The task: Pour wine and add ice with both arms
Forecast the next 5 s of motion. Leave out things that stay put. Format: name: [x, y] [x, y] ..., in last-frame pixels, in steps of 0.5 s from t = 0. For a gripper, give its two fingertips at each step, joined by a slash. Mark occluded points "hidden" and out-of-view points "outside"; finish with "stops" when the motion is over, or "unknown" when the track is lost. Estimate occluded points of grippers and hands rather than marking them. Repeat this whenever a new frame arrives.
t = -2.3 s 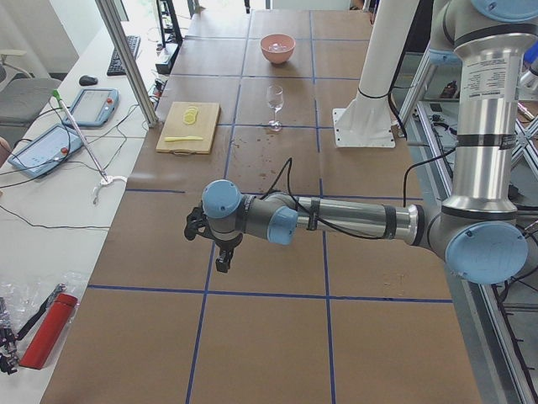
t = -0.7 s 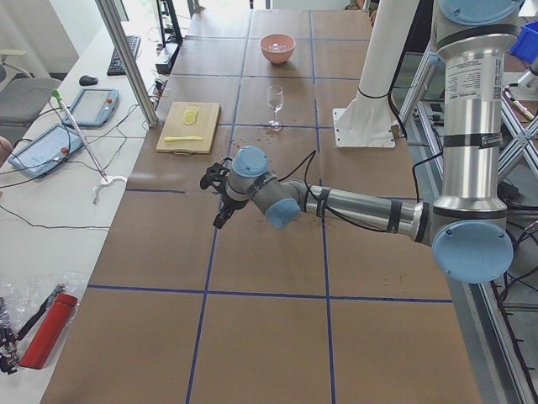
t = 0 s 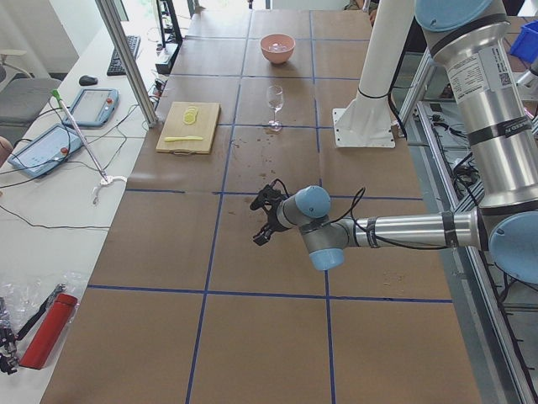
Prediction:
robot's left gripper: [256, 238]/[270, 218] [267, 236]/[280, 217] [276, 229]/[286, 211] [280, 222]/[289, 205] [283, 215]/[290, 197] [280, 210]/[286, 191] [276, 211]/[281, 193] [274, 212]/[278, 195] [271, 212]/[274, 198] [270, 212]/[273, 199] [270, 207]/[272, 199]

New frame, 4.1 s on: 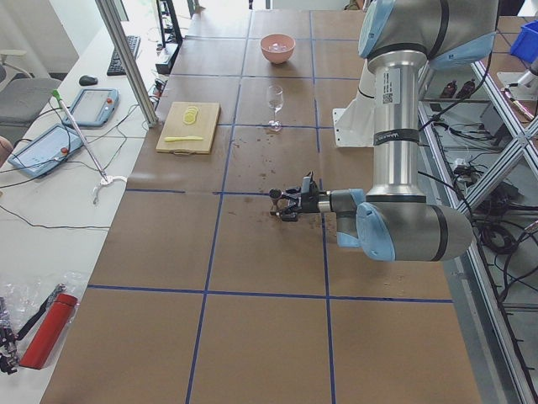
small metal jigger: [275, 202] [274, 199] [274, 195] [273, 187] [275, 155] [276, 131] [276, 108] [275, 100] [273, 97] [271, 95] [268, 94]
robot's left gripper: [271, 213]/[274, 198] [270, 212]/[273, 199] [270, 205]/[271, 199] [270, 192]/[271, 188] [270, 158]/[272, 154] [272, 126]/[274, 123] [272, 108]/[275, 107] [270, 103]/[273, 102] [269, 101]/[272, 102] [266, 97]/[269, 99] [262, 96]/[265, 99]

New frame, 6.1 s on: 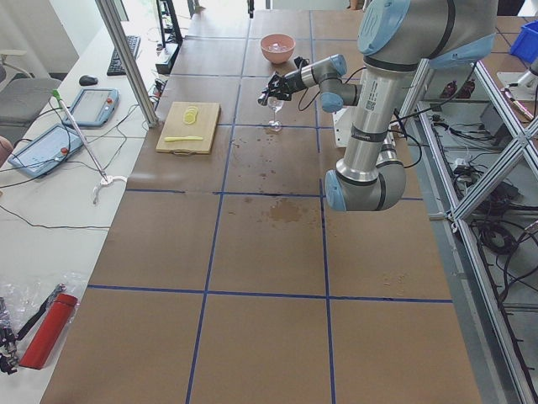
small metal jigger: [268, 91] [267, 115] [265, 139] [265, 161] [265, 183] [265, 194] [266, 194] [266, 195] [267, 196] stops
robot's left gripper: [263, 94]/[265, 97] [262, 101]/[265, 102] [262, 136]/[264, 134] [259, 181]/[261, 177] [261, 196]/[262, 192] [262, 198]/[264, 194] [263, 198]/[265, 194] [264, 198]/[266, 195] [264, 200]/[267, 194] [267, 205]/[274, 191] [272, 210]/[282, 194]

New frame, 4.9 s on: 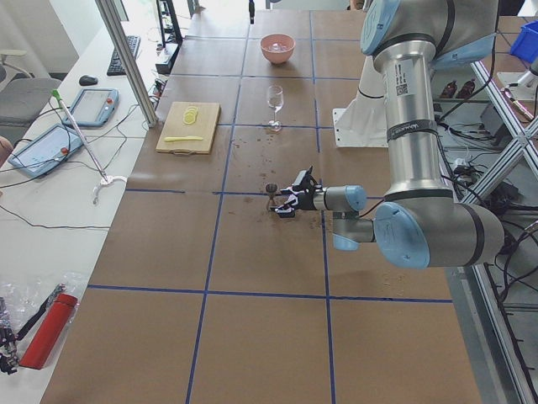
clear ice cube: [276, 47] [276, 47] [276, 47] [276, 47] [276, 47] [276, 47] [276, 47] [273, 47] [268, 46] [265, 49] [269, 63]
robot's left gripper: [272, 209]/[281, 194] [278, 223]/[289, 207] [271, 223]/[284, 207] [249, 217]/[264, 197] [243, 219]/[255, 197] stops
robot's right gripper: [254, 27]/[253, 23] [253, 25]/[253, 21] [261, 25]/[261, 21] [272, 36]/[273, 31] [273, 45]/[277, 39] [275, 48]/[279, 42] [276, 51]/[279, 46] [277, 50]/[277, 48] [270, 41]/[271, 40] [266, 51]/[267, 52] [273, 72]/[275, 73]

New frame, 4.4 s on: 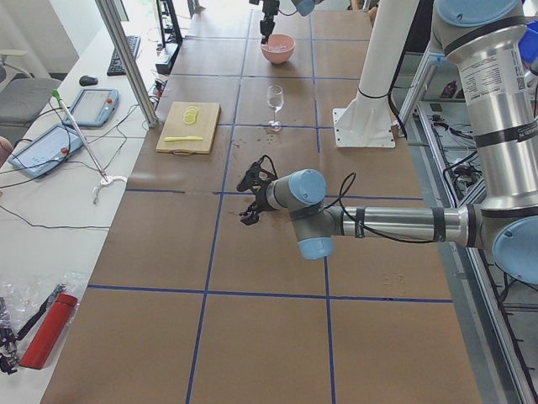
clear ice cube: [264, 45] [268, 60] [272, 75] [274, 87] [275, 98] [275, 104] stops
robot's left gripper: [242, 215]/[256, 193] [241, 217]/[255, 195] [241, 217]/[255, 195] [241, 217]/[255, 195] [239, 221]/[252, 198] [234, 235]/[250, 215] [227, 240]/[242, 219] [235, 248]/[248, 225] [231, 246]/[245, 223] [229, 244]/[244, 222] [224, 244]/[238, 222]
robot's right gripper: [265, 47]/[267, 47] [271, 67]/[273, 68] [275, 80]/[277, 80] [272, 81]/[279, 81] [267, 72]/[277, 73] [257, 47]/[263, 43] [255, 26]/[257, 19] [257, 13]/[257, 5] [259, 15]/[259, 8] stops

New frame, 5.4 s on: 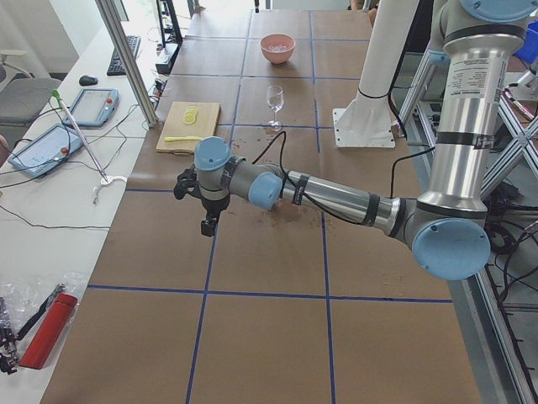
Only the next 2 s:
robot's left gripper: [212, 234]/[224, 210] [217, 239]/[229, 215] [229, 252]/[242, 228] [239, 266]/[250, 241] [242, 280]/[251, 252]

